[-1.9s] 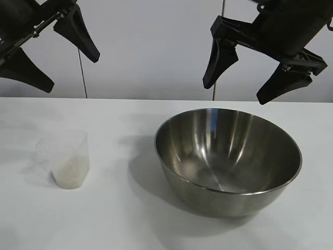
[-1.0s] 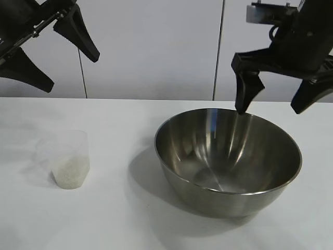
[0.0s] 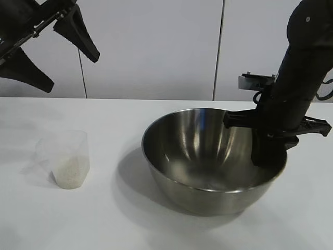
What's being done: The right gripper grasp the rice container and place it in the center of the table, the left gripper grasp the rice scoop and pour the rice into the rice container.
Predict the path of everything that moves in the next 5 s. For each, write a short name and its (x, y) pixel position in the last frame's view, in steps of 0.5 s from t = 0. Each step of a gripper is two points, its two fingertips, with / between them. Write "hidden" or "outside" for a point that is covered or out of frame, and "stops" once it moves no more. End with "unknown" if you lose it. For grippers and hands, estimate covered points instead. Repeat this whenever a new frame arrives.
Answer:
stainless steel bowl: (214, 160) (203, 156) (184, 161) (164, 168) (153, 170) stops
right gripper: (257, 164)/(271, 162) (250, 161)/(262, 159) (234, 165)/(246, 161) (216, 170)/(229, 165) (203, 159)/(222, 156) (207, 99)/(250, 104) (329, 63)/(332, 70) outside outside outside outside

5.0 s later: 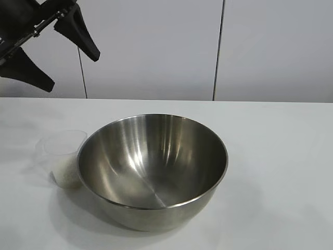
clear plastic rice scoop: (67, 158) (67, 158) (67, 158) (67, 158) (67, 158) (67, 158) (66, 158) (63, 158) (60, 156) (64, 133) (94, 110)
left gripper: (97, 60)/(51, 91) (81, 31)/(39, 47) (57, 94)/(30, 113) (32, 157)/(20, 179) (39, 184)/(33, 207) (47, 174)/(42, 195) (48, 166)/(40, 185) (47, 157)/(43, 176) (47, 147)/(46, 165) (50, 119)/(51, 144) (83, 87)/(78, 122)

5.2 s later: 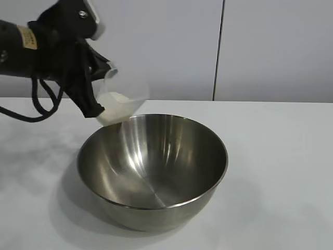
clear plastic rice scoop: (121, 99) (133, 110) (141, 114) (146, 104) (150, 95) (128, 64) (97, 25) (51, 95) (57, 150) (61, 155) (64, 160)
left gripper: (114, 70)/(102, 110) (148, 87)/(128, 114) (168, 95)/(143, 114) (175, 86)/(147, 102) (181, 75)/(150, 92) (136, 45)/(126, 63) (75, 7)/(94, 27) (28, 79)/(42, 102) (42, 134)/(45, 160) (38, 157)/(34, 182) (32, 182)/(21, 206)

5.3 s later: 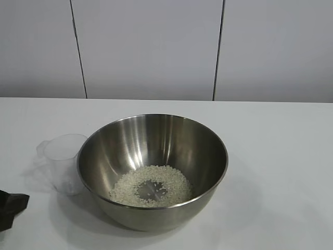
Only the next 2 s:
left gripper: (28, 197)/(12, 221) (22, 136)/(8, 151) outside outside outside

